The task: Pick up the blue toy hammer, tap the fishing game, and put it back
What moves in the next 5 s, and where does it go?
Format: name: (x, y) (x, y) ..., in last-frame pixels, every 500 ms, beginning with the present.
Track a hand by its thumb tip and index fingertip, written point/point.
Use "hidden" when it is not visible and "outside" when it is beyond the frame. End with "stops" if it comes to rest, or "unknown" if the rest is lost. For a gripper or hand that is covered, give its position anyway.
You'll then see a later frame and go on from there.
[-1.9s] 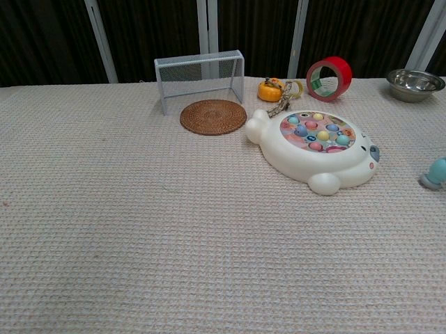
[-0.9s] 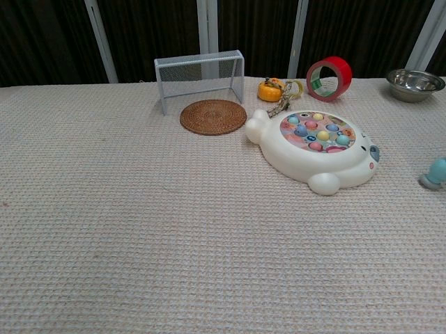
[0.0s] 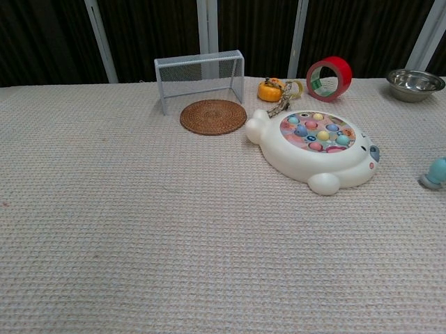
blue toy hammer: (442, 173) (442, 173) (442, 173) (442, 173) (442, 172) (436, 144) (416, 124) (389, 119) (381, 122) (383, 117) (377, 121)
robot hand: outside outside outside outside outside (431, 137)/(436, 126) (411, 128)/(415, 118) (380, 122)/(383, 113) (371, 126)/(375, 116) (372, 120)/(376, 111) (367, 124)/(370, 115)

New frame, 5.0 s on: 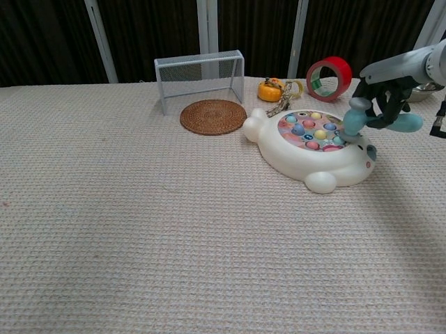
blue toy hammer: (377, 121) (368, 107) (353, 114) (357, 111) (394, 132) (414, 146) (425, 156) (430, 162) (432, 165) (436, 171) (436, 168)
robot hand: (367, 125)/(370, 115) (357, 110)/(362, 100) (343, 118)/(348, 108) (347, 113)/(352, 105) (385, 134)/(389, 124) (407, 149)/(411, 139) (421, 159)/(425, 148) (428, 166)/(432, 156) (432, 171)/(434, 159) (436, 182)/(427, 160) (438, 178)/(421, 156)

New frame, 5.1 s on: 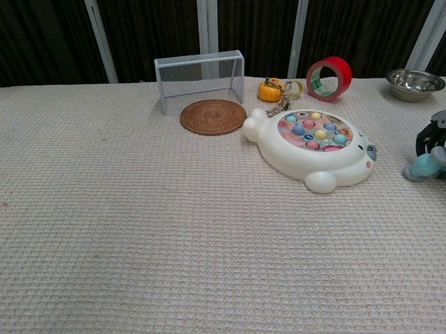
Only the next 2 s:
robot hand: (438, 177)/(420, 156) (438, 175)/(420, 152) (439, 177)/(412, 153) (444, 183)/(403, 134) outside

